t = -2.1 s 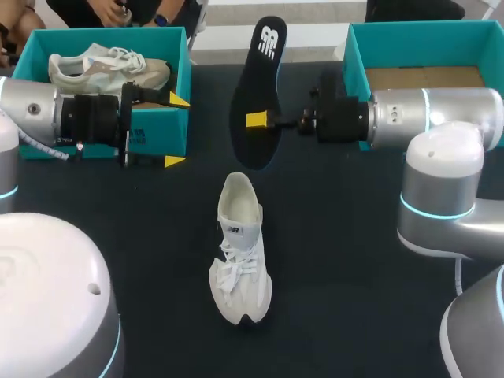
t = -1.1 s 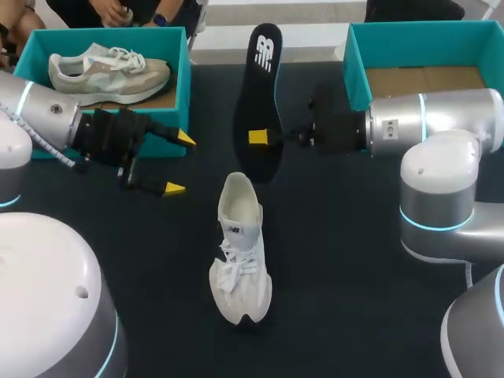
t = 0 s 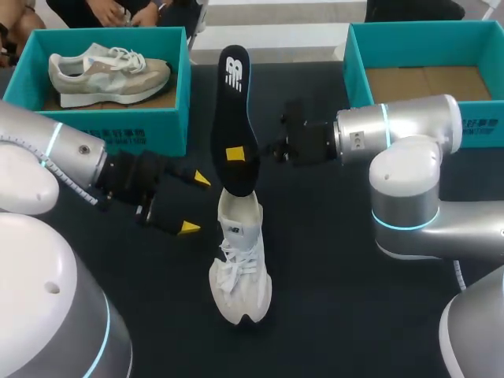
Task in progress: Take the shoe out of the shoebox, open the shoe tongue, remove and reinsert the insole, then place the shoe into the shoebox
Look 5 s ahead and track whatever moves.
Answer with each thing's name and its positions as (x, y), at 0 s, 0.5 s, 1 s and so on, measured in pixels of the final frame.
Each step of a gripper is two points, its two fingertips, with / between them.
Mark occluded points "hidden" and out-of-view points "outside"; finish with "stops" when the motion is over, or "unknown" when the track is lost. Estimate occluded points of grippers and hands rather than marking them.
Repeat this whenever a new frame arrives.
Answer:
black insole: (234, 126) (231, 131) (225, 140) (228, 143) (235, 146) (235, 149) (232, 152) (232, 159) (232, 167) (232, 176) (233, 175)
robot's left gripper: (207, 191)/(199, 229) (211, 188)/(204, 226) (213, 183)/(206, 221) (216, 183)/(209, 221) (217, 182)/(209, 220) (219, 182)/(212, 220) (219, 185)/(211, 223) (218, 179)/(208, 216) stops
robot's right gripper: (227, 158)/(228, 158) (224, 164)/(224, 163) (219, 173)/(219, 172) (221, 176)/(221, 175) (230, 179)/(230, 178) (228, 180)/(228, 180) (224, 184)/(224, 184) (223, 188)/(223, 187) (222, 198)/(222, 197) (223, 209)/(224, 209) (222, 209)/(223, 206)

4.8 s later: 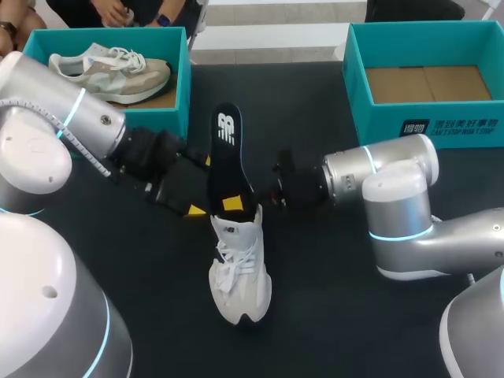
black insole: (232, 176) (236, 174) (236, 173) (237, 181) (238, 192) (239, 196) (239, 199) (239, 214) (239, 215) (239, 217) (241, 231)
robot's right gripper: (224, 208)/(224, 208) (220, 205)/(221, 202) (222, 196)/(223, 193) (227, 193)/(227, 193) (227, 211)/(228, 211) (227, 210)/(229, 208) (230, 201)/(231, 201) (229, 221)/(229, 221) (225, 217)/(228, 216) (233, 203)/(234, 202) (234, 224)/(235, 224)

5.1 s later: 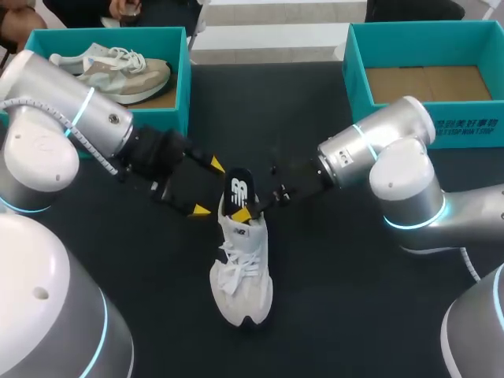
black insole: (241, 234) (239, 232) (239, 232) (241, 246) stops
robot's right gripper: (234, 225)/(234, 225) (231, 215)/(234, 214) (238, 203)/(239, 203) (239, 221)/(239, 221) (233, 219)/(235, 219) (234, 205)/(237, 205) (235, 202)/(236, 202) (231, 208)/(233, 209) (226, 198)/(229, 198) (220, 184)/(223, 184) (226, 158)/(230, 156)

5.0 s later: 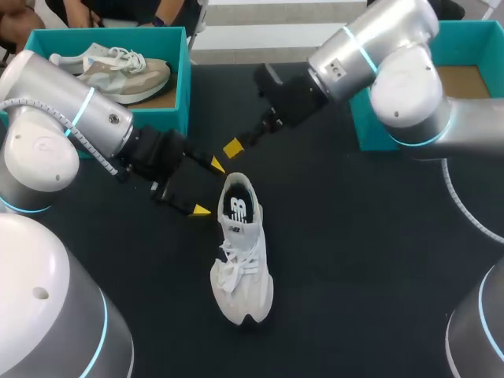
robot's left gripper: (220, 178)/(209, 214) (220, 178)/(209, 214) (220, 178)/(209, 214) (220, 178)/(209, 214) (196, 164)/(186, 200) (161, 145)/(148, 182) (143, 135)/(127, 172) stops
robot's right gripper: (226, 158)/(230, 156) (245, 156)/(245, 156) (241, 166)/(241, 166) (240, 164)/(240, 164) (240, 177)/(240, 177) (237, 201)/(237, 201) (238, 217)/(238, 217) (247, 220)/(247, 220) (243, 229)/(243, 229) (243, 223)/(243, 223) (242, 211)/(242, 211)

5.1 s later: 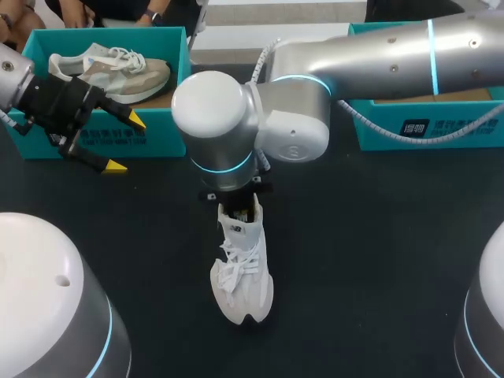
robot's right gripper: (241, 213)/(241, 213) (242, 209)/(242, 209) (239, 206)/(239, 206) (240, 219)/(240, 219) (241, 232)/(241, 232) (228, 232)/(256, 231) (219, 231)/(262, 229) (218, 238)/(263, 238) (222, 239)/(258, 239) (229, 228)/(251, 228) (236, 224)/(255, 222)

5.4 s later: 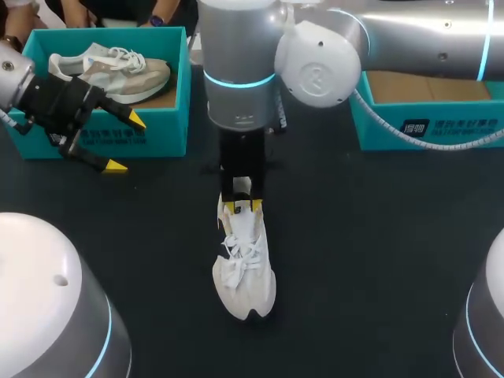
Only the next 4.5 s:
black insole: (243, 248) (243, 248) (243, 248) (243, 248) (243, 248) (243, 248) (243, 248) (244, 248) (246, 245) (247, 228)
white sneaker: (243, 247) (243, 247) (243, 247) (243, 247) (243, 247) (243, 247) (243, 247) (244, 247) (246, 244) (247, 228)
robot's right gripper: (234, 214)/(250, 213) (239, 206)/(249, 205) (231, 215)/(242, 214) (214, 191)/(233, 183) (213, 197)/(237, 163) (222, 193)/(228, 154) (239, 193)/(239, 175) (242, 196)/(241, 180) (247, 190)/(247, 184) (230, 159)/(230, 154)

